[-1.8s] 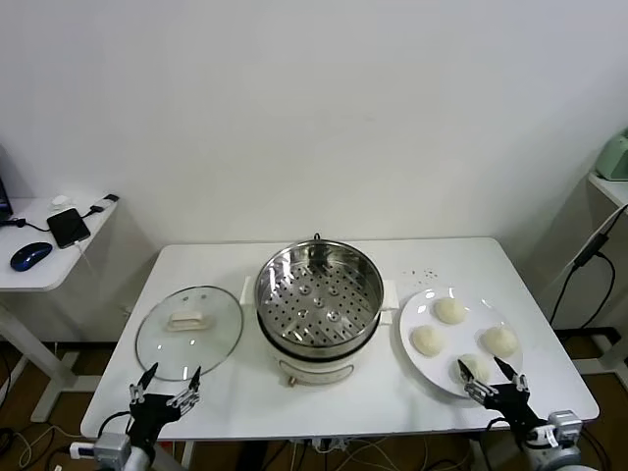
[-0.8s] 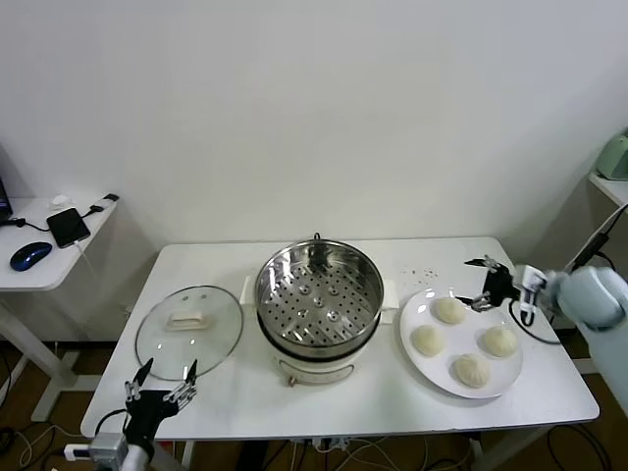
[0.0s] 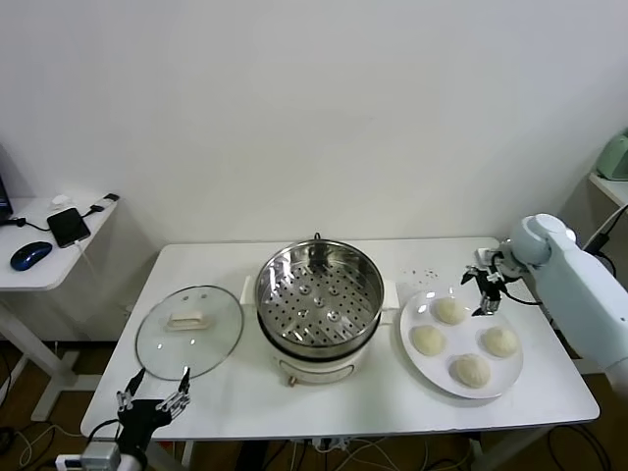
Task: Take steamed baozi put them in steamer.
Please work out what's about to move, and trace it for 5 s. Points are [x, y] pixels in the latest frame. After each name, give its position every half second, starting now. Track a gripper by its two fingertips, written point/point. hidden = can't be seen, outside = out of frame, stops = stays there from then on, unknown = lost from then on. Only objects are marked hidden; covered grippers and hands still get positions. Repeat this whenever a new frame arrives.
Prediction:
white baozi: [449, 310] [449, 310] [448, 310] [448, 310] [443, 287] [375, 246] [326, 234] [315, 256] [315, 267] [312, 272] [312, 273]
robot's left gripper: [144, 369]/[188, 368] [145, 371]/[189, 370] [145, 372]/[188, 372] [146, 372]/[190, 372] [150, 363]/[194, 363] [141, 356]/[186, 355] [138, 359]/[183, 357] [139, 360]/[184, 358] [141, 360]/[186, 357] stops
robot's right gripper: [455, 291]/[465, 322] [448, 295]/[458, 326] [448, 300]/[457, 328] [450, 298]/[456, 318] [415, 253]/[422, 273] [337, 216]/[350, 235] [306, 242]/[327, 254] [308, 258]/[331, 265] [303, 268]/[327, 274] [299, 266]/[334, 276] [323, 243]/[356, 267]

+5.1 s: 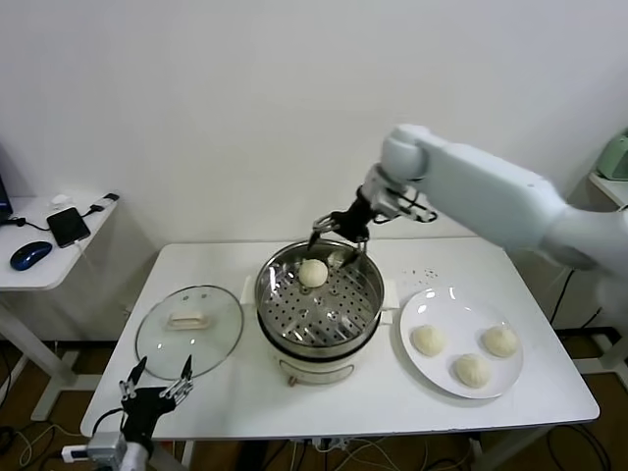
white baozi: [427, 339] [427, 339] [427, 339] [427, 339] [427, 339] [427, 339] [426, 339] [429, 331] [411, 306] [376, 274] [319, 285]
robot's left gripper: [146, 357]/[190, 355] [150, 356]/[193, 355] [152, 358]/[195, 356] [153, 358]/[196, 356] [154, 360]/[196, 358] [154, 361]/[196, 359] [155, 362]/[197, 360] [158, 361]/[200, 359] [160, 349]/[202, 348] [153, 347]/[197, 346] [150, 347]/[193, 344]
robot's right gripper: [340, 238]/[370, 265] [423, 257]/[437, 292] [431, 295]/[438, 328] [430, 316]/[437, 349] [429, 323]/[437, 355] [427, 326]/[436, 358] [428, 328]/[435, 356] [434, 319]/[438, 339] [426, 276]/[431, 296] [359, 265]/[363, 285] [304, 283]/[306, 303]

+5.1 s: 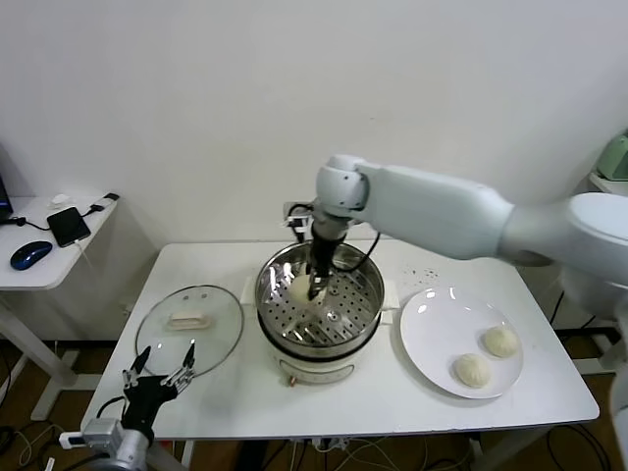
white baozi: [306, 289] [284, 299] stops
white baozi: [472, 370] [472, 370] [472, 370] [472, 370] [472, 370] [472, 370] [472, 370] [471, 359] [470, 346] [435, 293] [374, 265]
robot's left gripper: [150, 347]/[193, 344] [153, 346]/[196, 343] [155, 347]/[197, 344] [156, 348]/[198, 345] [158, 357]/[199, 354] [156, 361]/[197, 357] [157, 361]/[198, 358] [158, 361]/[199, 358] [160, 359]/[201, 355] [159, 354]/[200, 350] [157, 350]/[199, 346]
robot's right gripper: [298, 285]/[299, 305] [285, 288]/[285, 315] [308, 272]/[310, 305] [404, 265]/[414, 301] [456, 321]/[476, 357] [464, 347]/[483, 383] [467, 354]/[483, 389] [467, 358]/[480, 387] [467, 341]/[475, 361] [416, 263]/[424, 282] [344, 261]/[361, 276]

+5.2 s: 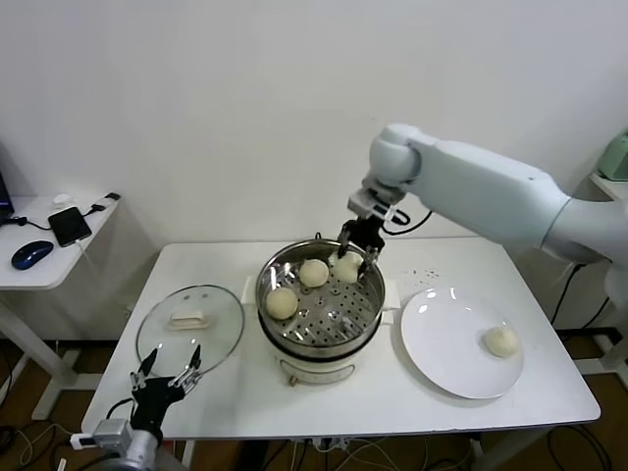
white baozi: [348, 267] [331, 304] [325, 328] [320, 330] stops
robot's left gripper: [156, 349]/[198, 345] [157, 348]/[199, 344] [157, 347]/[199, 343] [159, 347]/[201, 343] [161, 347]/[203, 343] [166, 351]/[207, 348] [162, 360]/[204, 356] stops
robot's right gripper: [335, 276]/[356, 287] [314, 315]/[338, 317] [313, 336]/[337, 335] [303, 315]/[343, 317] [356, 263]/[389, 289] [450, 267]/[466, 301] [485, 303]/[499, 336] [494, 319]/[508, 352] [493, 325]/[507, 357] [493, 327]/[507, 359] [497, 332]/[504, 351]

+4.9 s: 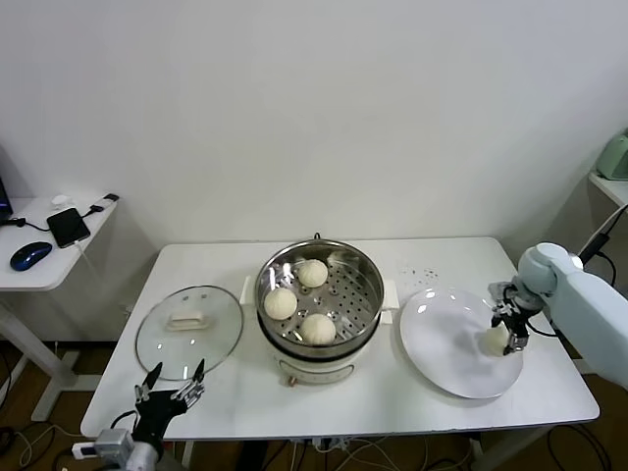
white baozi: [498, 340] [492, 323] [429, 272] [363, 262] [344, 283] [349, 288] [354, 291] stops
robot's left gripper: [162, 363]/[203, 359] [162, 357]/[204, 354] [159, 346]/[201, 344] [155, 341]/[198, 338] [155, 340]/[198, 337] [157, 341]/[199, 337] [154, 339]/[196, 334] [142, 335]/[186, 328] [135, 325]/[179, 317] [131, 308]/[178, 305] [132, 290]/[171, 306]
robot's right gripper: [496, 332]/[505, 354] [486, 308]/[493, 326] [411, 260]/[416, 278] [356, 259]/[360, 278] [344, 278]/[347, 295] [350, 281]/[354, 301] [354, 268]/[359, 300] [348, 236]/[344, 271] [387, 175]/[361, 201] [464, 227]/[428, 230] [497, 269]/[460, 266]

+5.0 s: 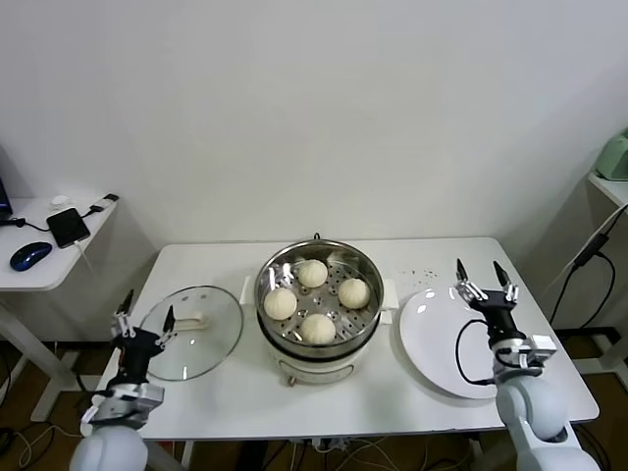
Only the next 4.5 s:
glass lid with cream handle: [189, 333] [189, 333] [189, 333] [189, 333] [189, 333] [189, 333] [189, 333] [176, 329] [163, 325] [153, 322]
robot's left gripper: [132, 290]/[171, 306] [158, 294]/[176, 317] [176, 299]/[184, 322] [178, 298]/[183, 322] [177, 292]/[182, 315] [175, 285]/[181, 308] [176, 292]/[180, 307] [178, 302]/[179, 305] [161, 295]/[162, 298] [127, 280]/[129, 282]
robot's right gripper: [497, 269]/[460, 266] [506, 280]/[468, 274] [509, 285]/[471, 278] [510, 288]/[472, 281] [511, 292]/[473, 285] [510, 294]/[473, 286] [509, 294]/[471, 286] [506, 293]/[468, 286] [507, 294]/[469, 287] [509, 299]/[471, 292]

